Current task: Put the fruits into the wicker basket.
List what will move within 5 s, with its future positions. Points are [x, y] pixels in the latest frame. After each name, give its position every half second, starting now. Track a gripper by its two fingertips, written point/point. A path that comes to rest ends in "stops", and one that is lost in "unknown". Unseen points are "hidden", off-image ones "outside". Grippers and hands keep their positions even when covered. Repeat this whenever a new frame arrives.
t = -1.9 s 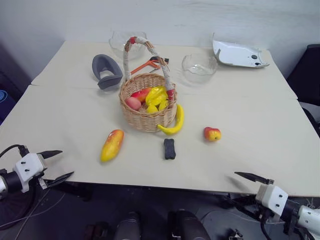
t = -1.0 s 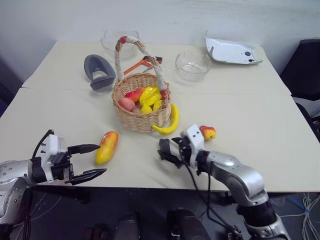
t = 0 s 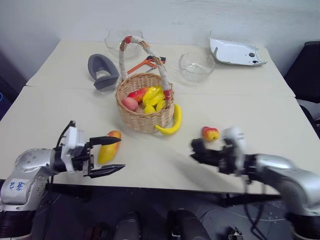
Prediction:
dark gray sponge: [199, 149] [277, 139] [270, 139] [271, 141] [270, 140] [270, 140] [276, 143] [273, 141] [268, 138] [266, 136] [264, 135]
yellow-red mango: [110, 147] [106, 148] [103, 149] [106, 149] [104, 151] [107, 149] [113, 101] [133, 96] [136, 102] [133, 104] [130, 104]
yellow banana: [174, 124] [170, 123] [167, 124] [170, 124] [169, 124] [169, 124] [173, 124] [170, 124] [166, 124] stops
small red-yellow pear: [210, 134] [206, 133] [205, 132] [206, 134] [205, 134] [206, 134] [210, 134] [207, 133] [204, 132] [202, 131] [201, 131]
wicker basket: [145, 99] [141, 99] [138, 100] [140, 100] [139, 100] [139, 101] [147, 100] [142, 100] [136, 100] [133, 100] [130, 100]
left gripper: [122, 140]/[126, 166] [135, 129]/[141, 155] [114, 123]/[122, 145] [28, 152]/[47, 158] [70, 150]/[83, 156] [102, 146]/[113, 155] [108, 101]/[118, 112] [125, 85]/[138, 95] [89, 106]/[99, 125] [86, 114]/[95, 136] [94, 117]/[104, 139]
right gripper: [198, 148]/[190, 155] [275, 136]/[266, 143] [290, 115]/[271, 132] [202, 141]/[195, 172] [187, 137]/[180, 169] [189, 136]/[178, 164] [200, 126]/[186, 152] [198, 122]/[183, 144] [192, 136]/[176, 145] [181, 135]/[169, 140] [171, 129]/[162, 133]

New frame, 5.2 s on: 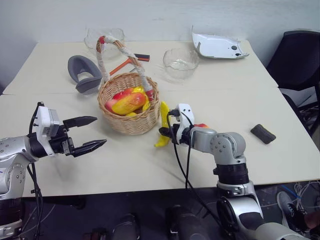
yellow-red mango: [129, 104] [125, 105] [123, 105] [123, 105] [125, 105] [126, 105] [125, 107] [127, 107] [123, 107] stops
yellow banana: [165, 125] [160, 102] [155, 72] [138, 75] [134, 94] [135, 95] [134, 97] [136, 96] [132, 96] stops
small red-yellow pear: [201, 130] [201, 130] [199, 129] [201, 129] [202, 130] [202, 130] [200, 131] [202, 131] [193, 113] [160, 100] [126, 103]
left gripper: [98, 119]/[107, 140] [96, 119]/[106, 139] [93, 119]/[104, 138] [89, 111]/[103, 126] [93, 109]/[107, 126] [114, 126]/[124, 147] [126, 132]/[134, 156] [124, 134]/[132, 157] [118, 126]/[129, 148] [112, 122]/[125, 142] [105, 123]/[119, 141]
right gripper: [166, 126]/[159, 130] [163, 103]/[156, 107] [157, 74]/[151, 79] [147, 63]/[138, 70] [169, 66]/[155, 78] [238, 99]/[221, 116] [247, 139]/[229, 156] [209, 124]/[196, 138] [192, 106]/[181, 118] [164, 83]/[155, 99] [145, 72]/[137, 91]

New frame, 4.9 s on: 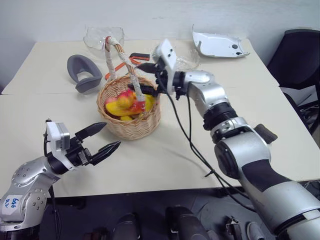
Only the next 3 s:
yellow-red mango: [123, 107] [120, 107] [121, 107] [123, 106] [169, 88] [206, 98] [206, 99]
yellow banana: [134, 97] [130, 97] [131, 97] [134, 96] [180, 76] [217, 91] [217, 92]
small red-yellow pear: [126, 99] [127, 117] [127, 116] [131, 114] [180, 99] [216, 106] [216, 107]
wicker basket: [129, 103] [126, 103] [126, 103] [129, 101] [174, 80] [211, 94] [211, 96]
left gripper: [107, 123]/[121, 142] [97, 123]/[111, 141] [85, 127]/[100, 144] [89, 127]/[103, 143] [106, 118]/[119, 134] [113, 115]/[124, 132] [101, 135]/[113, 154]
right gripper: [135, 67]/[127, 86] [182, 92]/[174, 110] [143, 91]/[129, 109] [142, 98]/[133, 101] [194, 79]/[189, 83] [232, 89]/[226, 92] [255, 107]/[239, 126]

